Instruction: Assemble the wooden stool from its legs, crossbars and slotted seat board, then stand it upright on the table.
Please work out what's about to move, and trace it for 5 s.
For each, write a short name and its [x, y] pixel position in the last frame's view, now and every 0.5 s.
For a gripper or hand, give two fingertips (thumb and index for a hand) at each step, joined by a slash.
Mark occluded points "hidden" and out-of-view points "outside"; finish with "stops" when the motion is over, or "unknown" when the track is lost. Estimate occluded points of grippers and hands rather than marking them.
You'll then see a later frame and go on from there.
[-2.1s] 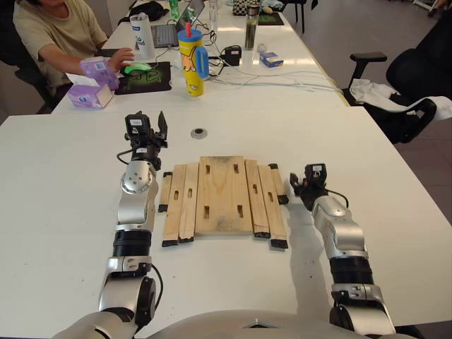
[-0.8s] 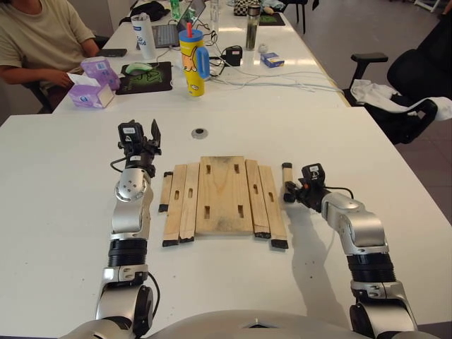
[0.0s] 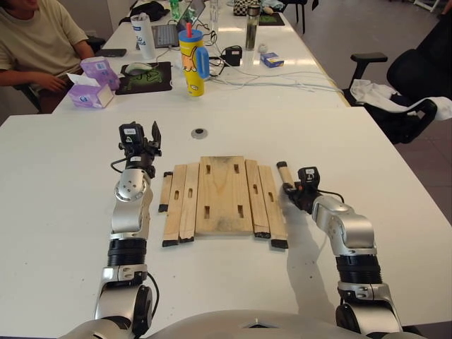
short wooden crossbar: [287, 180] [286, 140] [250, 136] [249, 140] [249, 147] [247, 150] [244, 152] [242, 153] [203, 158] [177, 167] [176, 176]
left gripper: [133, 121]/[155, 121] [179, 136]/[184, 133] [221, 116]/[227, 113] [231, 119]/[237, 117] [242, 123]/[247, 122] [240, 124]/[246, 126] [238, 126]/[244, 129] [232, 126]/[237, 131] [188, 135]/[195, 139] [158, 145]/[166, 149] [157, 155]/[164, 158]
right gripper: [284, 186]/[295, 182] [282, 146]/[294, 144] [248, 147]/[259, 141] [245, 152]/[257, 145] [244, 158]/[255, 151] [242, 159]/[253, 153] [240, 161]/[251, 155] [239, 162]/[249, 155] [255, 166]/[266, 161] [265, 169]/[277, 165] [264, 170]/[276, 166]
human hand on the left: [66, 82]/[66, 88] [79, 59]/[83, 59] [102, 42]/[106, 39] [112, 52]/[117, 51] [114, 52]/[119, 50] [121, 48]/[125, 48] [126, 46]/[130, 47] [126, 46]/[130, 47] [123, 43]/[128, 43] stops
human hand on the right: outside outside outside outside outside outside outside outside [108, 33]/[113, 37] [112, 36]/[117, 39] [119, 40]/[123, 44]

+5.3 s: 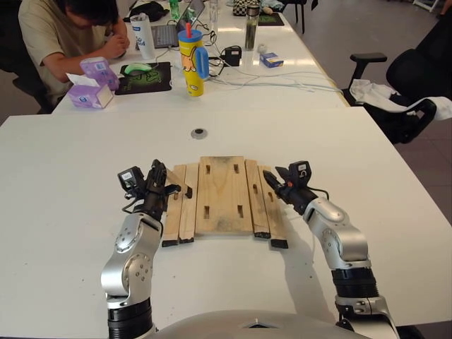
short wooden crossbar: [175, 181] [176, 179] [177, 178] [176, 177] [176, 176] [178, 175] [179, 177] [179, 178] [177, 176] [179, 177] [179, 168]
long slotted wooden leg: [189, 202] [182, 200] [182, 200] [182, 199] [180, 199] [181, 199] [181, 199] [181, 199] [180, 197] [181, 197] [183, 188]
long slotted wooden leg: [174, 205] [166, 205] stops
left gripper: [155, 160]/[162, 164] [168, 156]/[173, 160] [173, 157]/[178, 161] [167, 147]/[178, 148] [159, 103]/[174, 102] [158, 85]/[175, 85] [166, 120]/[182, 119] [159, 85]/[176, 84] [156, 101]/[171, 102] [163, 142]/[176, 143] [167, 156]/[179, 158]
right gripper: [263, 170]/[275, 167] [259, 175]/[271, 170] [256, 173]/[268, 169] [252, 174]/[265, 169] [249, 171]/[261, 167] [244, 169]/[257, 165] [242, 168]/[254, 163] [242, 167]/[254, 163] [241, 168]/[253, 164] [241, 175]/[252, 170] [244, 173]/[254, 169]

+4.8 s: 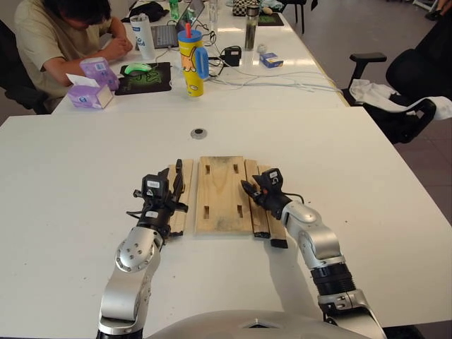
slotted wooden seat board: [223, 194] [223, 194] [223, 194] [223, 194] [223, 194] [223, 194] [223, 194] [223, 194] [223, 194] [219, 193] [209, 192]
short wooden crossbar: [180, 177] [178, 154] [177, 130] [180, 112] [203, 117] [213, 123] [211, 131] [257, 131] [250, 147] [232, 161] [211, 175]
long slotted wooden leg: [182, 197] [184, 174] [187, 152] [197, 136] [230, 147] [242, 153] [241, 160] [288, 153] [284, 160] [269, 168] [249, 174]
left gripper: [169, 168]/[181, 169] [164, 138]/[177, 142] [159, 108]/[173, 114] [161, 87]/[176, 94] [189, 98]/[203, 102] [200, 102]/[213, 105] [186, 90]/[196, 89] [207, 172]/[214, 188] [233, 210]/[235, 232] [235, 216]/[235, 240] [225, 215]/[226, 239]
right gripper: [241, 180]/[252, 175] [248, 161]/[257, 159] [255, 142]/[263, 142] [260, 127]/[264, 131] [259, 128]/[252, 139] [261, 128]/[255, 138] [259, 137]/[258, 150] [302, 136]/[304, 147] [291, 148]/[297, 148] [272, 159]/[281, 150] [249, 173]/[261, 153]

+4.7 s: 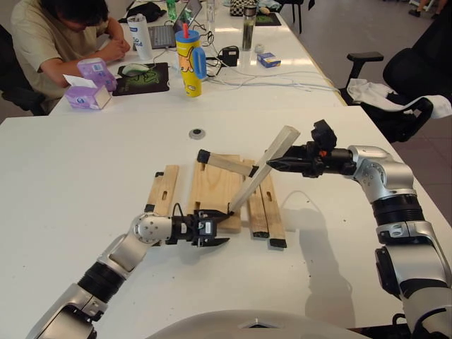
slotted wooden seat board: [215, 192] [206, 191] [206, 186] [207, 184] stops
short wooden crossbar: [227, 164] [201, 182] [199, 182] [202, 180] [203, 179] [206, 179] stops
long slotted wooden leg: [263, 170] [239, 177] [237, 173] [239, 173] [240, 172] [242, 172] [245, 172] stops
long slotted wooden leg: [254, 198] [254, 198] [256, 198] [255, 198] [254, 198] [257, 200] [266, 174] [273, 87] [242, 129] [230, 189] [229, 199]
long slotted wooden leg: [273, 206] [273, 206] [273, 206] [272, 206] [274, 207] [286, 207] [290, 208] stops
left gripper: [230, 215]/[230, 239] [222, 215]/[223, 238] [223, 208]/[228, 230] [224, 205]/[229, 226] [225, 203]/[229, 224] [228, 203]/[231, 224] [230, 205]/[234, 226] [218, 201]/[226, 220] [209, 157]/[210, 177] [218, 152]/[215, 166] [212, 167]/[211, 175]
right gripper: [266, 163]/[277, 151] [237, 180]/[251, 155] [227, 190]/[239, 168] [238, 198]/[252, 188] [246, 205]/[263, 202] [247, 207]/[263, 205] [259, 183]/[273, 182] [266, 105]/[283, 107] [261, 168]/[272, 155] [248, 215]/[254, 198] [246, 222]/[251, 203]

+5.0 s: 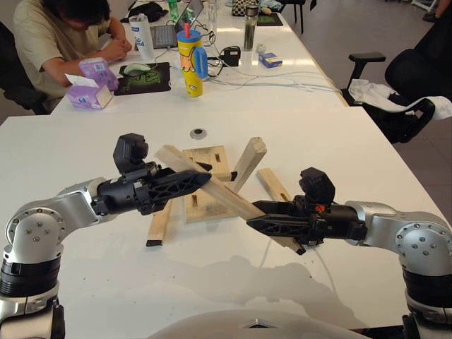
slotted wooden seat board: [210, 183] [210, 183] [210, 183] [211, 182] [214, 183] [226, 185] [235, 183] [240, 182] [244, 182] stops
short wooden crossbar: [208, 178] [208, 178] [211, 177] [215, 176] [220, 176] [232, 178] [239, 177] [246, 175] [252, 175] [254, 176] [257, 177]
long slotted wooden leg: [246, 169] [246, 169] [249, 167] [252, 165] [256, 164] [269, 169] [276, 169] [282, 168] [288, 166] [292, 167] [296, 168]
long slotted wooden leg: [229, 199] [150, 181] [146, 175] [160, 173] [177, 172] [195, 178] [203, 175] [210, 172] [216, 173] [217, 174] [221, 175]
left gripper: [212, 167]/[211, 175] [138, 161]/[139, 169] [139, 159]/[141, 169] [157, 157]/[160, 170] [178, 158]/[181, 173] [198, 163]/[202, 179] [208, 160]/[211, 176] [215, 157]/[218, 174] [221, 157]/[226, 174] [223, 158]/[228, 175] [228, 161]/[232, 178]
right gripper: [246, 222]/[251, 203] [205, 212]/[216, 204] [201, 210]/[214, 202] [207, 209]/[220, 200] [210, 209]/[224, 200] [213, 210]/[226, 201] [218, 194]/[228, 186] [239, 130]/[243, 128] [252, 152]/[256, 151] [251, 178]/[255, 177] [247, 190]/[252, 189]
human hand on the left: [126, 43]/[130, 44] [128, 42]/[132, 43] [128, 43]/[132, 44] [126, 43]/[131, 44] [128, 46]/[132, 47] [137, 54]/[142, 55] [139, 53]/[143, 54] [137, 53]/[141, 54] [135, 52]/[139, 53] stops
human hand on the right: [126, 45]/[130, 49] [128, 45]/[132, 48] [128, 45]/[132, 49] [126, 46]/[131, 49] [128, 48]/[132, 52] [137, 56]/[142, 60] [139, 55]/[143, 59] [137, 55]/[141, 59] [135, 55]/[139, 58] stops

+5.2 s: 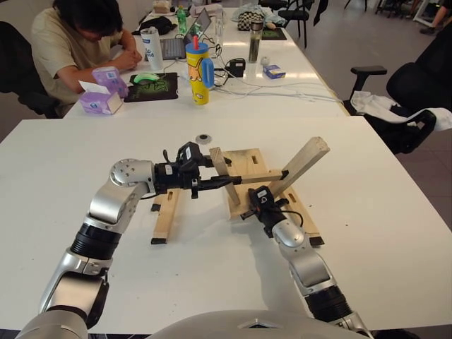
slotted wooden seat board: [248, 183] [244, 182] [240, 180] [235, 179] [229, 177] [226, 177] [230, 176] [222, 175] [215, 175] [214, 171] [212, 165]
short wooden crossbar: [260, 177] [255, 174] [251, 171] [245, 169] [236, 171] [232, 171] [234, 170] [222, 169] [210, 168] [196, 152] [175, 129]
long slotted wooden leg: [298, 168] [293, 165] [287, 162] [281, 159] [271, 162] [268, 162] [270, 161] [258, 162] [246, 164] [217, 143] [176, 112]
long slotted wooden leg: [225, 176] [219, 172] [214, 168] [208, 166] [200, 170] [197, 170] [198, 168] [186, 164] [175, 160] [173, 154] [169, 146]
long slotted wooden leg: [168, 205] [166, 205] [164, 205] [163, 205] [164, 204] [162, 205] [165, 204] [165, 204] [165, 204] [162, 205] [159, 205]
left gripper: [232, 162]/[236, 179] [227, 157]/[231, 174] [222, 153]/[226, 170] [216, 151]/[220, 168] [203, 159]/[209, 177] [175, 174]/[187, 190] [136, 161]/[147, 162] [146, 149]/[151, 149] [155, 155]/[160, 156] [148, 157]/[154, 158] [145, 177]/[150, 178]
right gripper: [248, 189]/[253, 189] [242, 192]/[247, 191] [236, 194]/[241, 193] [232, 196]/[237, 195] [234, 199]/[238, 197] [239, 199]/[244, 198] [293, 176]/[298, 174] [280, 160]/[285, 159] [257, 162]/[262, 161] [269, 141]/[274, 139] [259, 161]/[264, 159]
human hand on the left: [136, 54]/[140, 54] [132, 52]/[136, 53] [129, 50]/[133, 51] [127, 48]/[131, 48] [129, 44]/[133, 45] [125, 45]/[129, 46] [130, 44]/[135, 45] [128, 43]/[132, 44] [126, 43]/[131, 44] stops
human hand on the right: [136, 56]/[140, 59] [132, 54]/[136, 58] [129, 52]/[133, 56] [127, 50]/[131, 53] [129, 46]/[133, 50] [125, 47]/[129, 51] [130, 47]/[135, 50] [128, 45]/[132, 49] [126, 45]/[131, 49] stops

